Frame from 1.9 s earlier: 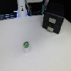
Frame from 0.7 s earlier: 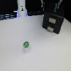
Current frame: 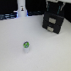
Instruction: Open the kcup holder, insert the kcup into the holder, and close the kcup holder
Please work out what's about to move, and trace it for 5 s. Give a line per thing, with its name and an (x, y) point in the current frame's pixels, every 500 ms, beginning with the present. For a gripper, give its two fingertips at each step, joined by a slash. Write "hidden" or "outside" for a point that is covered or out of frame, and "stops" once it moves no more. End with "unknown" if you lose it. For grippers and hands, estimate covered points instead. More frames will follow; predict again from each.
black k-cup holder drawer with silver handle: (53, 19) (53, 19) (53, 19) (53, 19) (53, 20) (53, 20) (53, 22) (52, 23) (52, 25) (52, 26) (51, 26)
robot gripper with teal finger pads: (48, 11)/(58, 14) (48, 15)/(58, 17) (49, 18)/(58, 21) (49, 19)/(57, 22) (49, 20)/(57, 23) (48, 21)/(56, 24) (47, 24)/(55, 27) (47, 27)/(55, 30) (45, 30)/(54, 34) (44, 32)/(54, 37) (43, 34)/(54, 40)

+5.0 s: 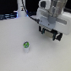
robot gripper with teal finger pads: (43, 34)/(54, 40) (40, 33)/(52, 42) (34, 33)/(44, 45) (32, 34)/(36, 48) (29, 36)/(32, 50) (27, 39)/(28, 53) (26, 41)/(27, 55) (27, 41)/(27, 54) (26, 41)/(27, 54) (26, 42)/(26, 54) (26, 43)/(26, 52)

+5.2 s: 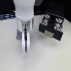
white k-cup with green lid: hidden hidden (32, 36) (39, 24) (46, 19) (52, 14) (55, 14) (55, 15) (54, 19) (54, 18) (53, 18)
robot gripper with teal finger pads: (26, 43)/(26, 50) (27, 42)/(27, 49) (30, 32)/(32, 39) (37, 19)/(41, 25) (43, 15)/(48, 19) (49, 11)/(55, 14) (52, 11)/(58, 15) (53, 13)/(59, 16) (51, 16)/(57, 19) (51, 16)/(57, 18) (50, 16)/(56, 18)

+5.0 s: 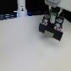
white k-cup with green lid: (53, 18) (52, 20) (52, 22) (52, 23) (52, 23) (52, 23) (52, 23) (52, 23) hidden hidden hidden
robot gripper with teal finger pads: (50, 16)/(56, 18) (50, 18)/(56, 20) (50, 20)/(56, 22) (49, 19)/(58, 23) (49, 17)/(60, 21) (46, 17)/(58, 21) (43, 23)/(56, 28) (42, 32)/(54, 37) (42, 35)/(55, 40) (43, 36)/(55, 39) (45, 35)/(57, 37)

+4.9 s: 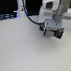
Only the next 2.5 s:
black k-cup holder drawer with silver handle: (52, 26) (52, 24) (53, 22) (53, 21) (53, 20) (53, 19)
robot gripper with teal finger pads: (45, 36)/(56, 37) (47, 34)/(58, 35) (52, 30)/(62, 30) (55, 27)/(64, 26) (57, 24)/(65, 22) (58, 23)/(65, 20)

